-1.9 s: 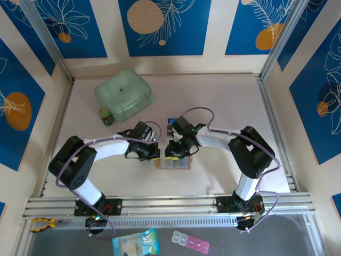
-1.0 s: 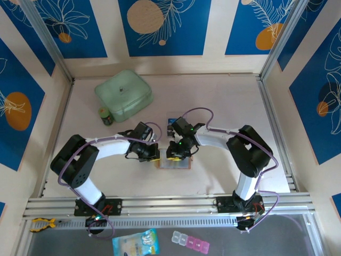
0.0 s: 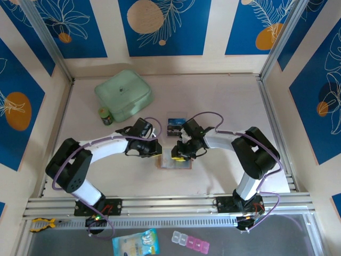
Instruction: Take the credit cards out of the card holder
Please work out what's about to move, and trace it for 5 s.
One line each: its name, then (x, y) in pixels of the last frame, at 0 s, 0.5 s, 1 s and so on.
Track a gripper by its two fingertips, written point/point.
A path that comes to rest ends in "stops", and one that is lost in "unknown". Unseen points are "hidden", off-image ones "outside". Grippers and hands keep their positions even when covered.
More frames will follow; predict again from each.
robot's left gripper: (161, 153)/(163, 152) (166, 155)/(170, 153) (166, 156)/(170, 154) (169, 155)/(171, 154) (172, 153)/(174, 152) (177, 150)/(179, 149) (181, 150)/(185, 149) (182, 149)/(187, 147) (174, 151)/(176, 150) (164, 153)/(164, 152) (163, 155)/(163, 155)
robot's right gripper: (177, 153)/(180, 154) (177, 153)/(181, 154) (177, 152)/(180, 154) (177, 152)/(180, 154) (178, 147)/(181, 149) (183, 145)/(186, 147) (189, 145)/(192, 147) (191, 145)/(194, 146) (186, 148)/(189, 150) (177, 148)/(180, 150) (175, 148)/(178, 150)

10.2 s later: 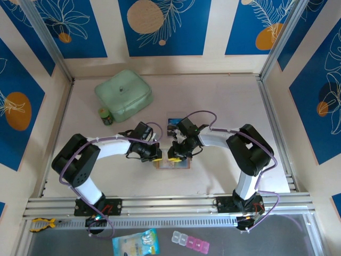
pale pink credit card: (167, 158) (169, 158) (170, 158) (170, 158) (170, 158) (170, 158) (171, 158) (175, 156) (180, 153) (183, 140) (182, 124)
robot's left gripper: (162, 157)/(163, 157) (162, 157)/(163, 157) (163, 157)/(164, 157) (164, 157)/(164, 157) (164, 158)/(164, 158) (164, 158)/(164, 158) (164, 158)/(164, 158) (164, 158)/(164, 158) (164, 156)/(164, 156) (163, 151)/(164, 150) (157, 143)/(159, 142)
robot's right gripper: (173, 155)/(176, 155) (175, 154)/(178, 155) (174, 151)/(177, 152) (177, 151)/(181, 153) (176, 153)/(180, 154) (175, 153)/(178, 154) (176, 153)/(177, 153) (183, 152)/(183, 152) (188, 147)/(188, 147) (191, 133)/(192, 133) (191, 118)/(191, 118)

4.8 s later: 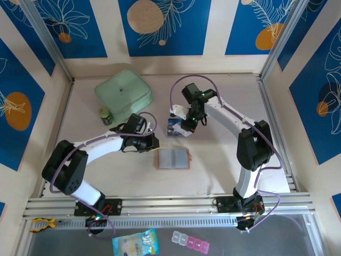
pale pink credit card: (182, 129) (181, 113) (179, 112) (176, 116) stops
robot's left gripper: (159, 145)/(160, 145) (156, 138)/(158, 138) (155, 137)/(156, 137) (155, 137)/(156, 137) (156, 138)/(157, 137) (160, 146)/(161, 146) (160, 157)/(160, 157) (159, 158)/(159, 158) stops
robot's right gripper: (190, 124)/(190, 124) (190, 108)/(190, 108) (188, 107)/(188, 107) (188, 107)/(189, 105) (187, 107)/(188, 106) (182, 120)/(183, 120) (178, 140)/(178, 140) (173, 145)/(176, 145) (168, 148)/(172, 149) (166, 153)/(171, 154) (169, 153)/(174, 154)

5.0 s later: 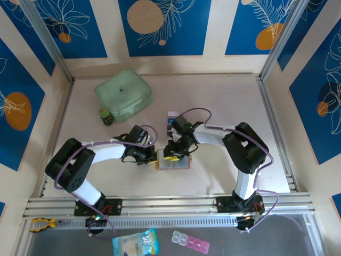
robot's left gripper: (158, 159)/(158, 159) (157, 159)/(158, 159) (161, 154)/(163, 154) (163, 156)/(166, 155) (164, 156)/(166, 155) (168, 154)/(169, 153) (178, 153)/(179, 153) (184, 152)/(187, 151) (179, 151)/(183, 149) (174, 154)/(178, 153) (179, 154)/(181, 153)
robot's right gripper: (169, 153)/(174, 154) (174, 154)/(178, 155) (175, 155)/(178, 155) (175, 155)/(178, 155) (175, 155)/(177, 155) (177, 148)/(180, 149) (187, 146)/(191, 147) (192, 145)/(196, 147) stops

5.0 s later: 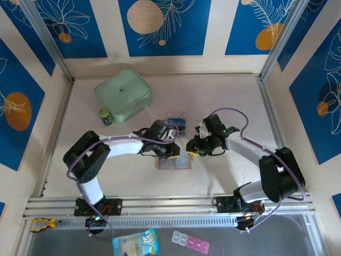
robot's left gripper: (179, 154)/(181, 153) (183, 155)/(186, 154) (184, 154)/(189, 153) (177, 145)/(179, 144) (167, 153)/(167, 153) (163, 158)/(163, 157) (163, 157)/(163, 157) stops
robot's right gripper: (191, 147)/(195, 148) (193, 147)/(197, 148) (193, 146)/(198, 148) (192, 147)/(195, 148) (178, 150)/(181, 150) (176, 153)/(179, 154) (179, 155)/(182, 155) (175, 151)/(178, 152) (172, 151)/(176, 153) stops

